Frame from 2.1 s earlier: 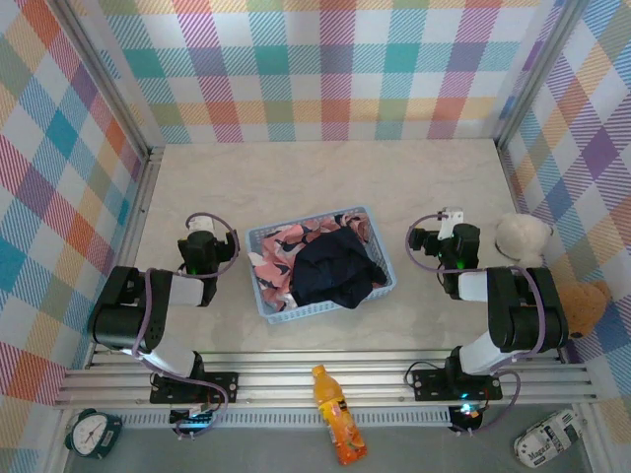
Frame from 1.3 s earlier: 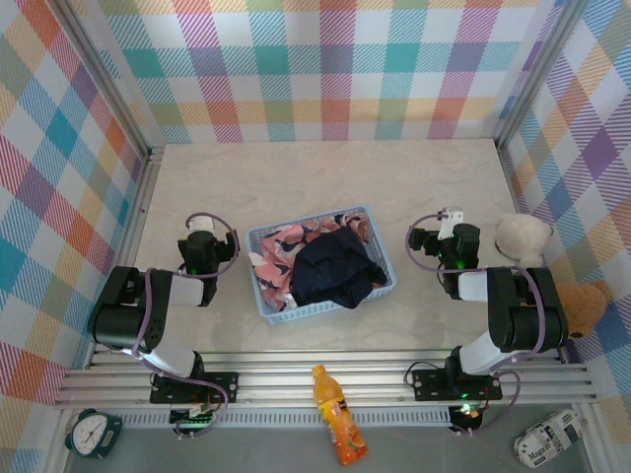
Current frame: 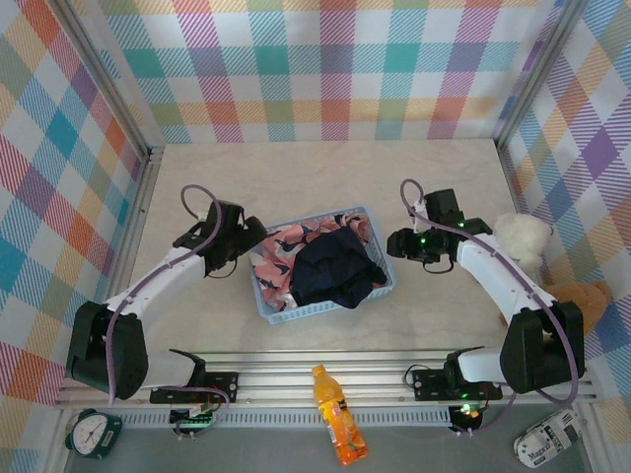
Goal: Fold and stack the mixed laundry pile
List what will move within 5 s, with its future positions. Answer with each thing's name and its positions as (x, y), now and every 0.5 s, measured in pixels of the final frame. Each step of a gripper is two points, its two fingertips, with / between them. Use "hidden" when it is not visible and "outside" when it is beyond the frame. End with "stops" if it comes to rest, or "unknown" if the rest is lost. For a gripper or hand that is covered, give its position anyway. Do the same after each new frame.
light blue plastic basket: (321, 264) (319, 242) (376, 204) (436, 198) stops
navy blue t-shirt: (335, 268) (330, 248) (384, 209) (432, 206) (425, 186) (415, 166) (374, 175) (307, 228) (307, 237) (306, 236) (306, 232)
pink patterned garment: (309, 258) (311, 234) (373, 194) (434, 191) (438, 192) stops
robot's left gripper: (228, 251)/(256, 231) (235, 243)/(263, 223) (236, 241)/(266, 223) (249, 229)/(279, 212) (249, 234)/(279, 218) (250, 235)/(279, 218) (241, 229)/(270, 210) (220, 233)/(250, 213) (243, 247)/(271, 234) (270, 221)/(271, 221) (230, 150)/(230, 149)
robot's right gripper: (390, 249)/(405, 252) (379, 254)/(380, 255) (437, 229)/(439, 230) (456, 218)/(479, 232) (412, 194)/(434, 202) (422, 157)/(423, 157) (383, 52)/(383, 53) (353, 162)/(366, 169) (334, 242)/(358, 247) (326, 265)/(327, 265) (383, 174)/(384, 174)

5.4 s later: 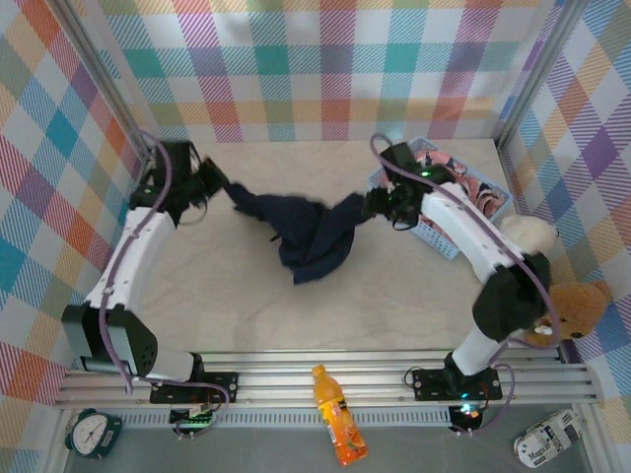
navy blue t-shirt: (306, 228) (297, 242) (293, 244) (309, 195) (277, 170) (282, 219) (289, 244) stops
robot's left gripper: (220, 177)/(220, 177) (238, 230)/(239, 230) (221, 220)/(222, 220) (199, 166)/(199, 166) (137, 86)/(138, 85) (201, 207)/(201, 207) (216, 225)/(216, 225) (221, 247)/(221, 247) (222, 249)/(222, 248) (228, 247)/(228, 246) (242, 257)/(242, 257)
robot's right gripper: (370, 212)/(397, 217) (294, 268)/(323, 259) (303, 294)/(304, 293) (371, 173)/(372, 173) (390, 143)/(391, 143) (399, 239)/(413, 243) (283, 237)/(300, 234) (251, 249)/(270, 244) (275, 243)/(276, 243) (256, 231)/(265, 229) (255, 249)/(270, 245)

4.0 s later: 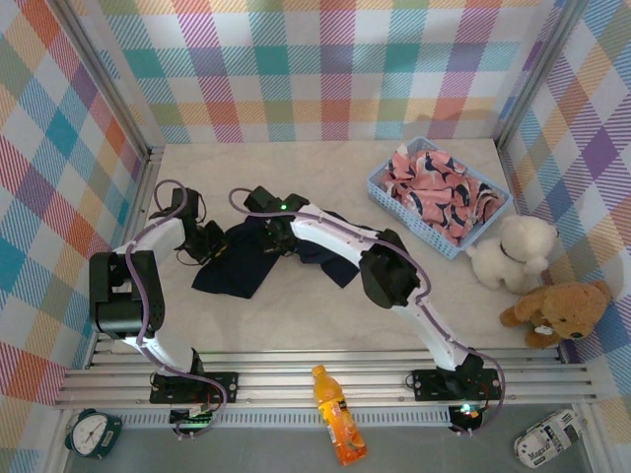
navy blue t-shirt: (289, 244) (290, 245) (290, 245) (291, 245) (293, 205) (299, 184) (309, 177) (318, 169) (312, 194) (299, 233) (301, 232)
robot's left gripper: (222, 249)/(222, 248) (227, 246)/(228, 246) (242, 257)/(242, 257) (241, 255)/(241, 255) (209, 177)/(210, 176) (128, 79)/(128, 79) (128, 94)/(128, 94) (73, 49)/(74, 48) (156, 165)/(156, 165) (172, 204)/(172, 204) (197, 224)/(197, 223)
robot's right gripper: (275, 243)/(276, 243) (257, 231)/(265, 228) (255, 249)/(270, 245) (280, 248)/(280, 248) (360, 168)/(361, 167) (465, 90)/(466, 90) (464, 113)/(465, 113) (490, 93)/(491, 93) (378, 82)/(383, 82) (356, 163)/(385, 168) (334, 255)/(354, 257)

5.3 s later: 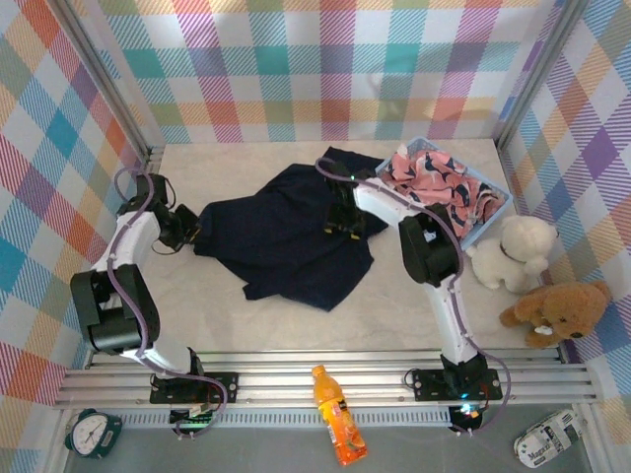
light blue plastic basket: (440, 198) (440, 198) (440, 198) (440, 198) (440, 198) (440, 198) (442, 196) (446, 192) (450, 189) stops
navy blue t-shirt: (301, 231) (295, 217) (294, 214) (294, 215) (297, 213) (302, 210) (306, 208) (309, 207) (312, 205) (307, 182) (296, 143)
pink patterned garment: (440, 193) (440, 193) (440, 193) (440, 193) (440, 193) (440, 193) (442, 191) (447, 187) (451, 184) stops
robot's left gripper: (196, 232)/(196, 231) (197, 231)/(198, 230) (199, 218)/(200, 218) (199, 216)/(200, 216) (191, 191)/(191, 190) (197, 209)/(197, 208) (200, 219)/(201, 218) (201, 222)/(202, 222) (207, 222)/(208, 221) (204, 176)/(204, 176) (162, 77)/(162, 77)
robot's right gripper: (333, 231)/(352, 235) (322, 206)/(348, 211) (347, 244)/(370, 252) (350, 252)/(350, 252) (349, 179)/(359, 185) (357, 228)/(381, 235) (370, 243)/(386, 247) (376, 237)/(379, 238) (386, 210)/(387, 210) (396, 191)/(396, 191) (449, 70)/(450, 70)

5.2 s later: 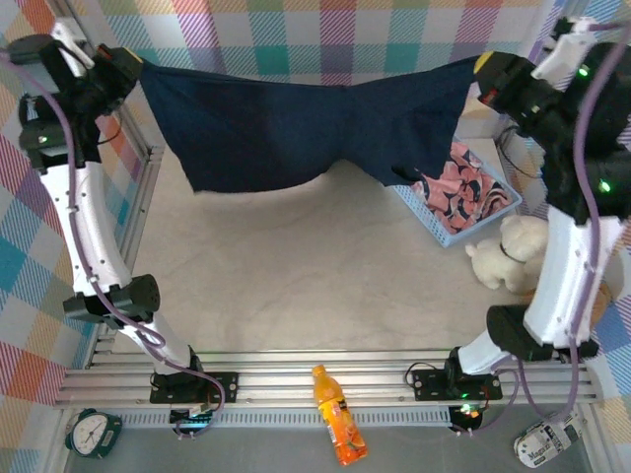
navy blue t-shirt: (302, 126) (323, 175) (288, 220) (304, 242) (303, 241) (302, 238) (296, 228) (290, 217) stops
robot's left gripper: (132, 58)/(133, 57) (77, 15)/(77, 15) (160, 105)/(160, 104) (174, 165)/(195, 141) (215, 205)/(236, 183) (217, 237)/(237, 213) (202, 234)/(224, 211) (206, 210)/(228, 188) (219, 218)/(241, 194) (218, 230)/(240, 205) (214, 233)/(236, 209)
robot's right gripper: (484, 59)/(485, 59) (583, 87)/(584, 88) (437, 83)/(437, 83) (376, 106)/(396, 124) (378, 188)/(400, 201) (368, 229)/(384, 235) (339, 186)/(359, 194) (362, 202)/(391, 210) (351, 301)/(372, 304) (354, 307)/(368, 310) (369, 306)/(370, 306)

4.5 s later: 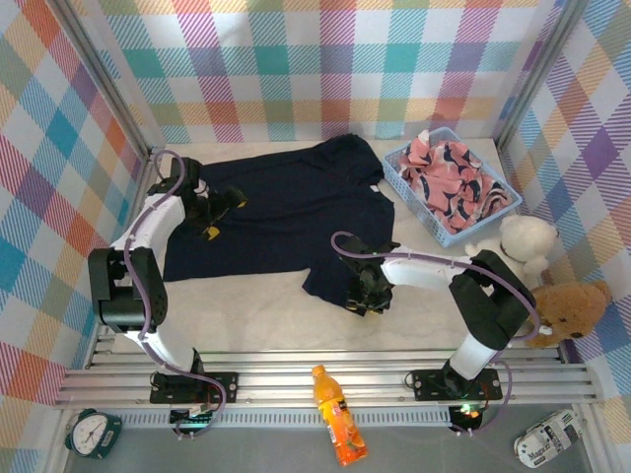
navy blue t-shirt: (290, 217) (290, 220) (290, 224) (290, 226) (290, 226) (288, 220) (284, 201) stops
robot's left gripper: (218, 230)/(240, 205) (214, 233)/(236, 208) (178, 285)/(199, 260) (176, 311)/(189, 292) (186, 299)/(186, 298) (176, 280)/(177, 279) (171, 214)/(177, 204) (193, 221)/(203, 208) (228, 227)/(228, 227) (224, 229)/(224, 229) (221, 232)/(221, 232)
robot's right gripper: (354, 307)/(368, 310) (369, 306)/(369, 306) (391, 303)/(392, 303) (386, 303)/(386, 303) (386, 304)/(387, 304) (387, 275)/(388, 275) (345, 145)/(359, 149) (363, 204)/(390, 209) (389, 222)/(403, 229) (393, 220)/(393, 220) (386, 221)/(396, 225)

